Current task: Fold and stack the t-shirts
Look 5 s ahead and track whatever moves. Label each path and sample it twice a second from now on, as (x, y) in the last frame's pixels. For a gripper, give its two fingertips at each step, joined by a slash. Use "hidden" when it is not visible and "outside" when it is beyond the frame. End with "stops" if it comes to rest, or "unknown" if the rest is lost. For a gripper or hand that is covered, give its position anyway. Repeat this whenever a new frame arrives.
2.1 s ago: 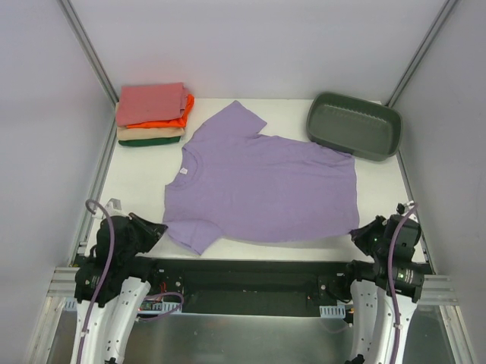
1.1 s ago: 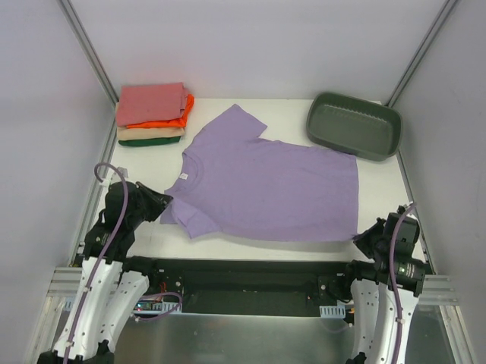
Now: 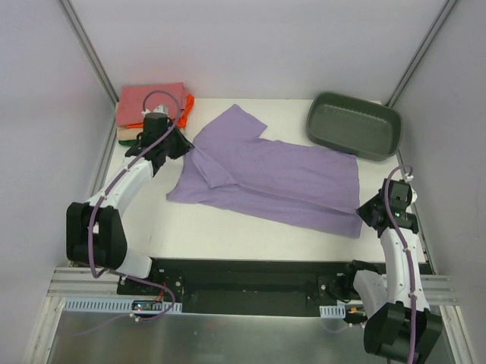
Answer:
purple t-shirt: (263, 174) (264, 174) (264, 174) (262, 177) (258, 189) (254, 194) stops
robot's left gripper: (193, 145)/(193, 145) (201, 145)/(201, 145) (188, 149)/(209, 140) (191, 189)/(212, 180) (178, 222)/(197, 207) (169, 229)/(188, 212) (192, 221)/(206, 214) (203, 212)/(210, 209) (205, 214)/(208, 213) (208, 209)/(208, 209) (216, 192)/(216, 192)
robot's right gripper: (361, 213)/(361, 213) (360, 208)/(360, 209) (353, 187)/(374, 204) (319, 207)/(340, 219) (320, 209)/(341, 220) (319, 215)/(341, 225) (319, 215)/(340, 225) (318, 217)/(340, 227) stops

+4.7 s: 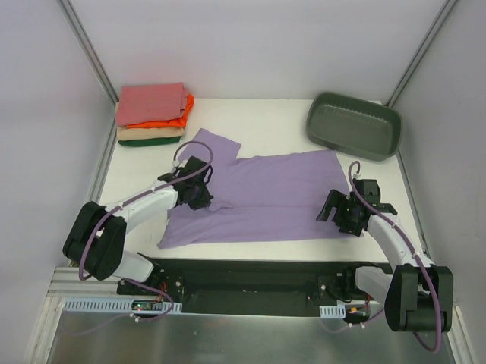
purple t-shirt: (254, 194) (254, 194) (254, 194) (254, 194) (254, 194) (254, 194) (254, 194) (254, 195) (256, 201) (255, 206) (253, 210)
robot's left gripper: (210, 203)/(210, 203) (220, 187)/(220, 187) (221, 177)/(231, 176) (214, 179)/(238, 179) (221, 191)/(243, 190) (224, 184)/(246, 184) (211, 185)/(234, 184) (187, 215)/(209, 207) (185, 217)/(206, 206) (183, 222)/(204, 210) (178, 228)/(198, 215)
robot's right gripper: (318, 218)/(339, 229) (318, 219)/(339, 229) (318, 218)/(339, 229) (319, 218)/(341, 229) (319, 217)/(341, 228) (321, 213)/(343, 223) (314, 207)/(336, 214) (312, 212)/(335, 222) (313, 225)/(334, 237) (314, 232)/(336, 245) (314, 231)/(336, 242)

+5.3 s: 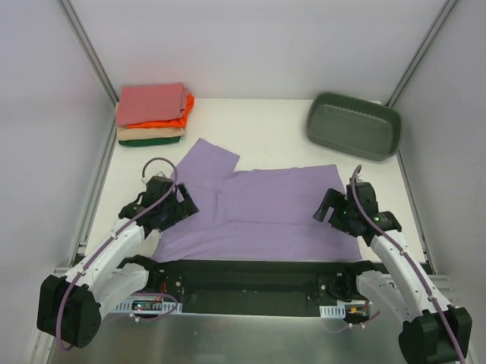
purple t-shirt: (252, 211) (252, 211) (252, 211) (252, 211) (252, 211) (252, 211) (252, 211) (252, 211) (254, 213) (256, 217) (256, 221)
robot's left gripper: (175, 221)/(197, 209) (186, 153)/(209, 143) (196, 130)/(212, 128) (200, 141)/(208, 140) (204, 141)/(204, 141) (205, 141)/(205, 141) (207, 142)/(207, 142) (207, 145)/(207, 145) (207, 152)/(207, 152) (200, 184)/(200, 184) (193, 193)/(193, 193)
robot's right gripper: (315, 216)/(338, 226) (322, 176)/(345, 186) (320, 170)/(344, 178) (320, 167)/(343, 175) (320, 164)/(343, 172) (321, 157)/(340, 164) (326, 164)/(339, 169) (334, 168)/(334, 168) (326, 171)/(326, 171) (330, 180)/(330, 180) (339, 186)/(339, 186)

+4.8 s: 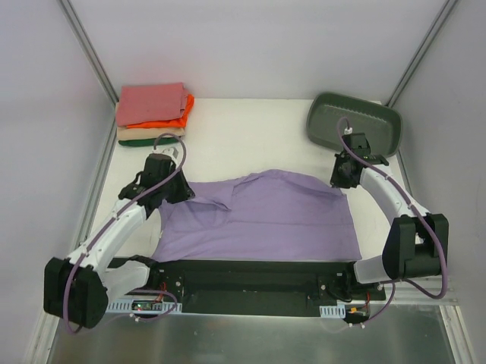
robot's left gripper: (194, 193)/(194, 193) (184, 199)/(184, 199) (178, 210)/(178, 210) (177, 221)/(177, 221) (173, 235)/(182, 228) (165, 231)/(186, 214) (172, 221)/(193, 206) (174, 220)/(194, 206) (173, 222)/(193, 208) (172, 222)/(192, 207) (169, 216)/(191, 202)
robot's right gripper: (335, 185)/(335, 185) (345, 183)/(345, 183) (347, 186)/(347, 186) (348, 186)/(348, 186) (344, 196)/(352, 198) (306, 194)/(330, 195) (234, 245)/(248, 225) (212, 241)/(220, 226) (217, 232)/(217, 231) (223, 232)/(223, 230) (246, 223)/(265, 203)

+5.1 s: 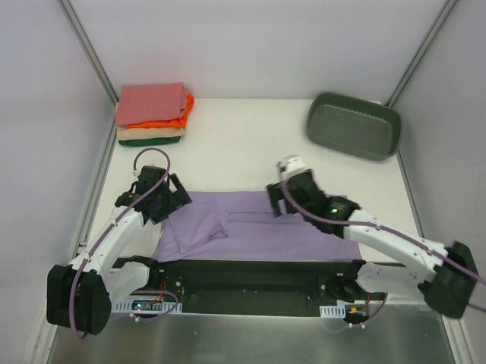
robot's left gripper: (169, 214)/(191, 200) (186, 215)/(210, 206) (182, 220)/(205, 210) (180, 219)/(204, 209) stops
robot's right gripper: (273, 202)/(297, 192) (333, 209)/(355, 219) (325, 213)/(342, 223) (330, 211)/(341, 218) (337, 216)/(338, 217) (342, 208)/(343, 209) (335, 216)/(340, 219) (333, 217)/(334, 217) (329, 216)/(334, 219) stops

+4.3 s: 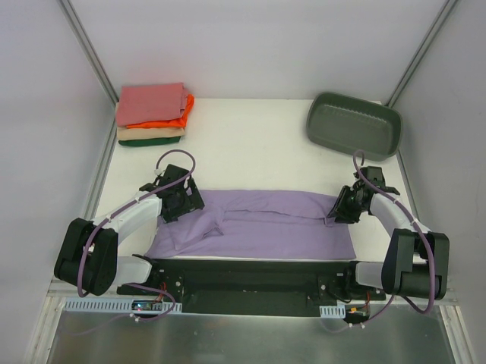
purple t-shirt: (252, 224) (252, 224) (252, 224) (252, 224) (252, 224) (252, 224) (252, 224) (251, 224) (251, 224) (251, 223) (271, 199)
robot's left gripper: (178, 217)/(201, 207) (178, 217)/(201, 207) (178, 217)/(201, 207) (178, 217)/(201, 207) (178, 217)/(201, 207) (178, 217)/(201, 207) (177, 216)/(200, 206) (177, 216)/(199, 205) (179, 215)/(202, 205) (188, 215)/(210, 205) (225, 162)/(243, 150)
robot's right gripper: (329, 216)/(334, 219) (328, 217)/(334, 220) (329, 214)/(334, 217) (333, 215)/(339, 218) (330, 218)/(336, 221) (330, 217)/(333, 219) (336, 219)/(336, 219) (345, 218)/(346, 218) (328, 201)/(352, 209) (291, 207)/(313, 210) (306, 201)/(328, 210)

